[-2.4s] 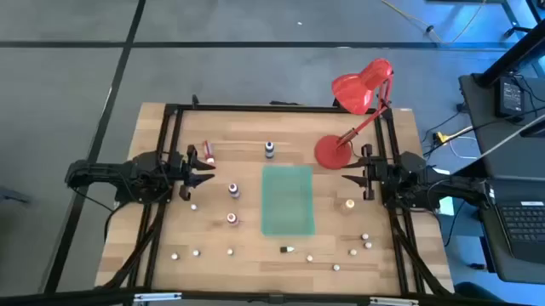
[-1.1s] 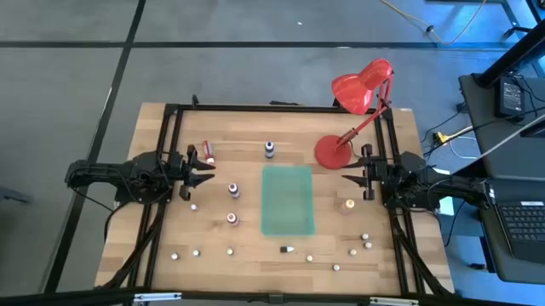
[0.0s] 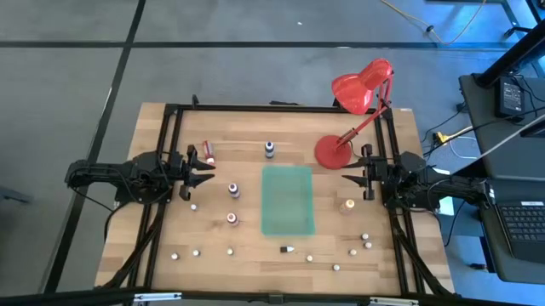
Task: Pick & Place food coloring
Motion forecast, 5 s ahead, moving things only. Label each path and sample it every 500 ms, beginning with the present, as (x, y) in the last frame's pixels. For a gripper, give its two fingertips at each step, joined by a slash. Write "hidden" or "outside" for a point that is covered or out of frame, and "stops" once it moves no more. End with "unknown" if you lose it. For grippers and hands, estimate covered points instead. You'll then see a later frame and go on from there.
robot's left gripper: (216, 169)/(216, 175) (216, 169)/(216, 175) (216, 169)/(216, 175) (216, 169)/(216, 175) (216, 168)/(216, 175) (216, 168)/(216, 175) (216, 161)/(216, 169) (215, 155)/(217, 171) (212, 150)/(213, 165) (239, 141)/(243, 155) (268, 125)/(270, 138)

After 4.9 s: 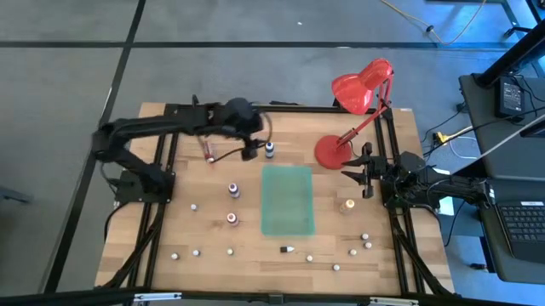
blue food coloring bottle: (269, 150) (269, 150) (269, 150) (269, 150) (269, 150) (269, 150) (272, 162) (276, 177) (271, 175) stops
robot's left gripper: (264, 127)/(266, 141) (272, 131)/(273, 142) (270, 136)/(270, 148) (271, 138)/(271, 150) (270, 140)/(270, 151) (270, 143)/(270, 149) (274, 141)/(274, 147) (277, 174)/(276, 181) (271, 169)/(271, 175) stops

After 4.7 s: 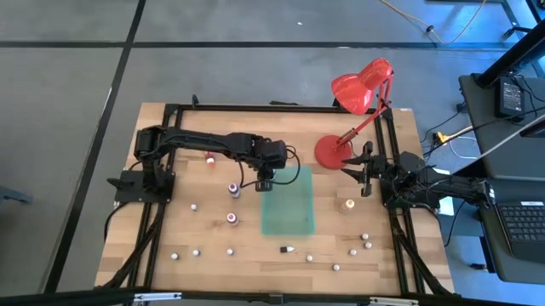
robot's left gripper: (272, 167)/(272, 174) (272, 167)/(272, 175) (272, 167)/(272, 175) (272, 167)/(272, 175) (273, 156)/(273, 167) (263, 145)/(264, 156) (250, 148)/(251, 160) stops
robot's right gripper: (340, 169)/(341, 161) (340, 169)/(341, 161) (341, 169)/(341, 162) (343, 171)/(343, 164) (352, 170)/(351, 162) (339, 181)/(338, 174) (353, 187)/(356, 181) (353, 191)/(361, 184) (347, 202)/(354, 190) (345, 206)/(352, 194) (348, 209)/(353, 199)

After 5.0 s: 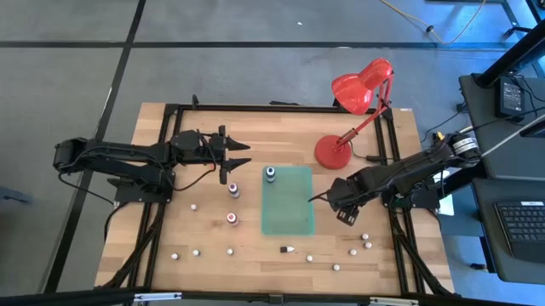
robot's right gripper: (348, 209)/(353, 199) (349, 206)/(352, 200) (319, 184)/(320, 177) (308, 175)/(309, 168) (306, 176)/(306, 168) (307, 176)/(307, 168) (307, 176)/(307, 168) (306, 176)/(306, 168) (306, 177)/(307, 166) (313, 177)/(314, 164) (317, 193)/(318, 179)

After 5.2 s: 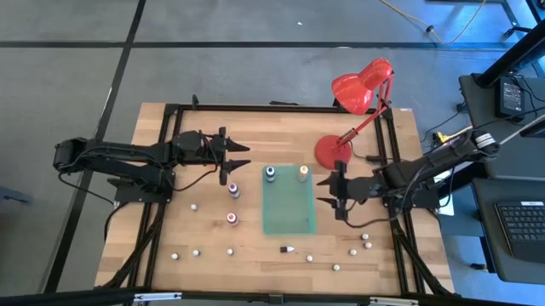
purple food coloring bottle: (234, 190) (234, 190) (234, 190) (234, 190) (234, 190) (234, 190) (234, 190) (234, 190) (234, 190) (238, 186) (259, 178)
robot's left gripper: (250, 150)/(251, 161) (247, 151)/(249, 162) (248, 152)/(249, 162) (248, 151)/(249, 164) (248, 152)/(250, 165) (244, 170)/(244, 184) (239, 176)/(239, 190) (234, 178)/(235, 191) (233, 183)/(234, 192) (236, 183)/(236, 189) (266, 171)/(266, 178)

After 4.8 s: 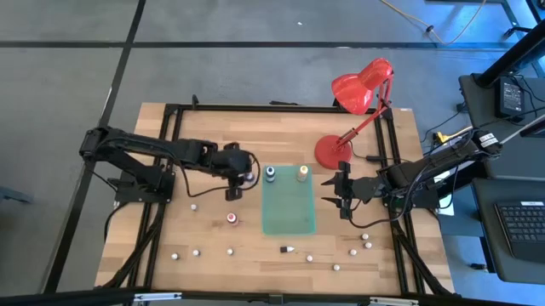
purple food coloring bottle: (247, 176) (274, 179) (282, 182) (291, 188) (297, 198) (297, 199) stops
robot's left gripper: (250, 172)/(250, 178) (277, 176)/(276, 183) (282, 177)/(281, 184) (281, 178)/(280, 184) (280, 177)/(280, 182) (288, 178)/(286, 183) (292, 178)/(291, 186) (294, 180)/(290, 195) (298, 188)/(291, 202) (298, 192)/(292, 206) (295, 193)/(289, 205)

